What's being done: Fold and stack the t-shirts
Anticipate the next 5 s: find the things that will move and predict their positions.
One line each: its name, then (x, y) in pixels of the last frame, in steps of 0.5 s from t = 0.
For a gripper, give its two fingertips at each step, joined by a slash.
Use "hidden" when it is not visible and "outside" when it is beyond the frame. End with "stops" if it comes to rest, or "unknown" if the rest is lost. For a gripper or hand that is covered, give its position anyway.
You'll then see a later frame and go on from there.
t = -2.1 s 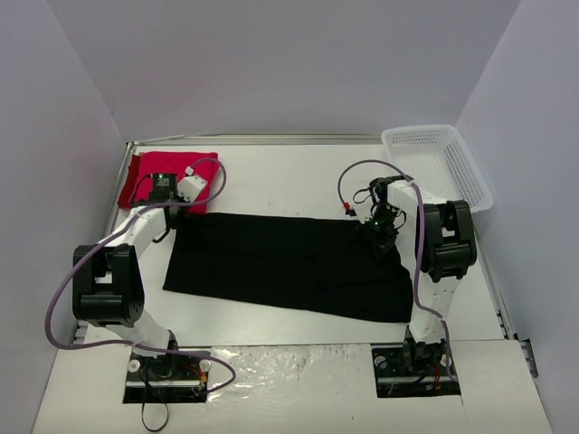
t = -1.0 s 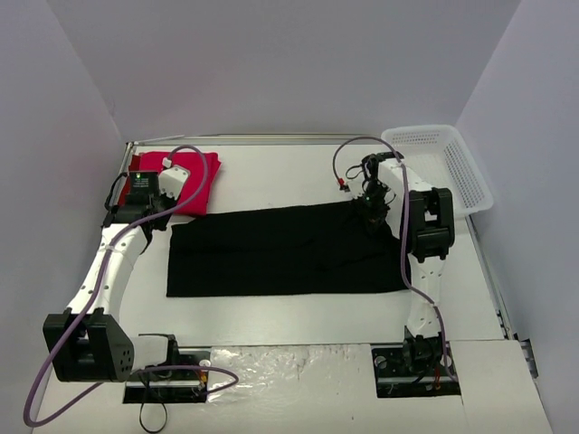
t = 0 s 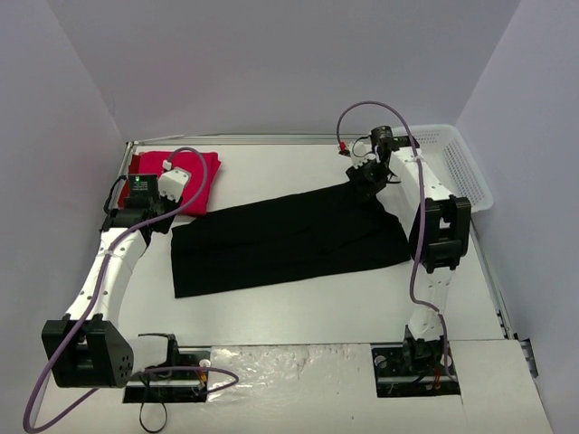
right gripper: (358, 193)/(373, 196) (351, 215)/(362, 218) (351, 217)/(361, 220) (348, 214)/(357, 217) (352, 214)/(359, 216) (354, 214)/(361, 216) (360, 221)/(368, 223) (366, 234)/(375, 235) (370, 241)/(380, 243) (371, 240)/(381, 244) (369, 221)/(381, 234)

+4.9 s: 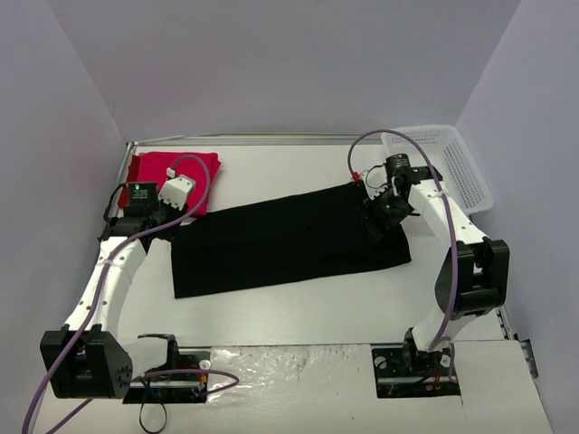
black t-shirt: (288, 241) (288, 241) (288, 241) (287, 239) (281, 231) (270, 218) (268, 215) (270, 213) (270, 213) (270, 213) (273, 219)
left gripper: (166, 241)/(182, 230) (167, 241)/(185, 228) (167, 244)/(185, 223) (169, 244)/(187, 221) (171, 242)/(189, 218) (173, 240)/(192, 216) (172, 241)/(191, 216) (169, 241)/(185, 213) (162, 243)/(174, 210) (156, 244)/(165, 206) (156, 244)/(164, 205)
right gripper: (367, 230)/(379, 239) (374, 190)/(391, 216) (372, 219)/(385, 232) (367, 229)/(374, 233) (354, 208)/(360, 209) (328, 179)/(334, 181) (310, 175)/(318, 178) (293, 182)/(307, 188) (254, 231)/(269, 238) (242, 248)/(254, 253) (254, 258)/(262, 261)

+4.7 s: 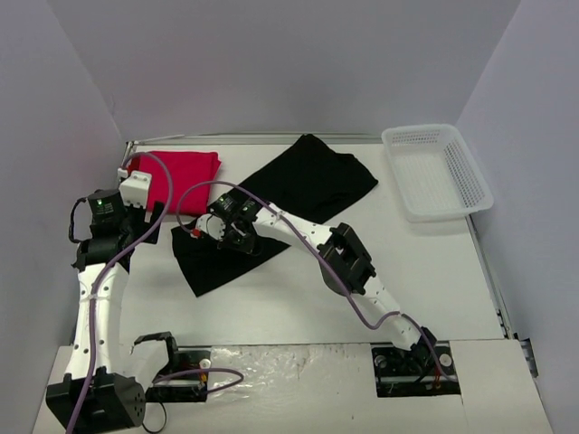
black t-shirt: (270, 213) (275, 221) (292, 241) (302, 255) (303, 260) (303, 260) (304, 254) (315, 220) (314, 214) stops
left gripper: (155, 243)/(163, 204) (156, 244)/(165, 205) (159, 243)/(166, 205) (161, 243)/(168, 205) (163, 244)/(168, 205) (163, 244)/(168, 205) (164, 242)/(169, 204) (169, 241)/(177, 205) (171, 232)/(182, 195) (208, 225)/(222, 190) (267, 215)/(277, 196)
right gripper: (242, 249)/(252, 253) (259, 262)/(267, 265) (291, 275)/(298, 277) (316, 268)/(324, 270) (330, 227)/(341, 231) (347, 219)/(355, 221) (346, 210)/(352, 211) (328, 184)/(335, 185) (329, 180)/(339, 182) (346, 162)/(363, 179) (364, 216)/(380, 239)

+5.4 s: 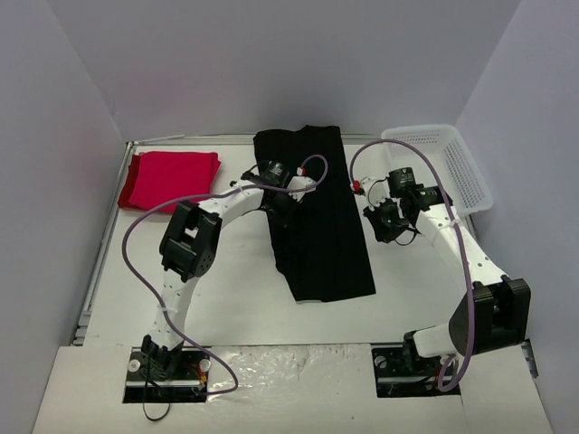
left gripper: (281, 225)/(291, 218) (281, 221)/(290, 217) (281, 215)/(287, 213) (275, 208)/(281, 206) (268, 209)/(276, 205) (262, 236)/(280, 224) (256, 306)/(290, 300) (269, 308)/(302, 303) (272, 300)/(288, 299) (272, 297)/(278, 297) (270, 287)/(275, 287)

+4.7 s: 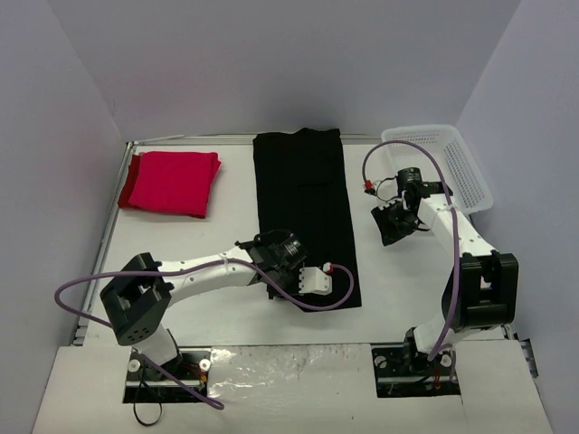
black t-shirt: (305, 219) (306, 220) (306, 220) (306, 220) (306, 220) (306, 220) (306, 220) (305, 219) (304, 216) (302, 210) (302, 203)
left gripper: (271, 297)/(276, 297) (270, 282)/(275, 282) (270, 276)/(275, 277) (270, 272)/(276, 273) (270, 269)/(275, 270) (268, 269)/(273, 270) (266, 269)/(271, 270) (264, 267)/(270, 267) (262, 260)/(267, 261) (259, 250)/(265, 251) (257, 230)/(262, 231)
right gripper: (373, 211)/(385, 245) (368, 223)/(376, 245) (359, 256)/(364, 275) (352, 279)/(358, 295) (349, 295)/(356, 307) (348, 299)/(354, 306) (346, 296)/(351, 300) (344, 294)/(350, 296) (345, 280)/(351, 281) (347, 251)/(353, 252) (346, 223)/(352, 224)

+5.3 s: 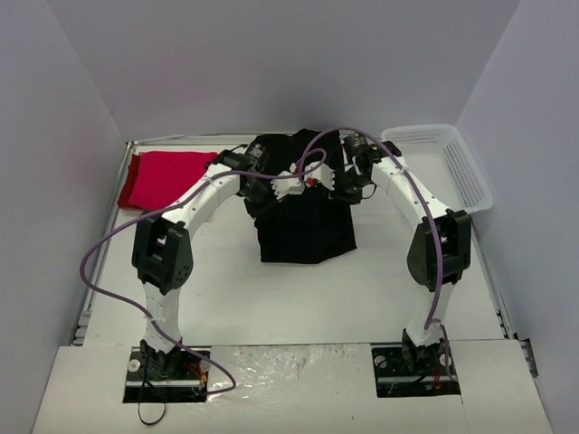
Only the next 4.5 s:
left gripper: (254, 215)/(260, 216) (257, 201)/(262, 202) (258, 199)/(263, 200) (258, 192)/(273, 189) (258, 235)/(281, 229) (259, 263)/(289, 259) (261, 267)/(292, 264) (258, 265)/(271, 262) (255, 264)/(262, 261) (254, 264)/(261, 260)
right gripper: (343, 201)/(348, 203) (341, 187)/(346, 189) (341, 182)/(346, 184) (338, 179)/(352, 189) (347, 187)/(364, 205) (348, 208)/(367, 228) (350, 218)/(369, 238) (349, 241)/(371, 257) (340, 251)/(365, 264) (336, 251)/(361, 263)

